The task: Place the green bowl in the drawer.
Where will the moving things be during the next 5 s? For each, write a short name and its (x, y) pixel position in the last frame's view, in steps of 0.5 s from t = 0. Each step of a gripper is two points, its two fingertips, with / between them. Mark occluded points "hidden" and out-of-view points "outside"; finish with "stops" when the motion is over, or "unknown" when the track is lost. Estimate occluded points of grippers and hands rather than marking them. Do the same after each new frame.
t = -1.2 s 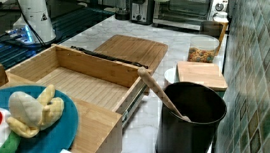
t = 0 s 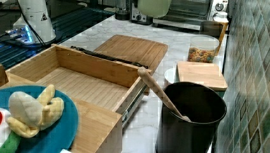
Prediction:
green bowl: (154, 4) (121, 25) (100, 38) (98, 43) (92, 58) (85, 77) (82, 82) (79, 83) (77, 85) stops
robot gripper: (137, 7)/(139, 7) (105, 22)/(107, 22) (84, 34)/(87, 33) (81, 38)/(84, 38) (75, 56)/(78, 56) (68, 78)/(71, 77) (62, 81)/(70, 83) (56, 80)/(70, 85) (50, 79)/(70, 86) (49, 78)/(72, 86) (49, 77)/(73, 85)

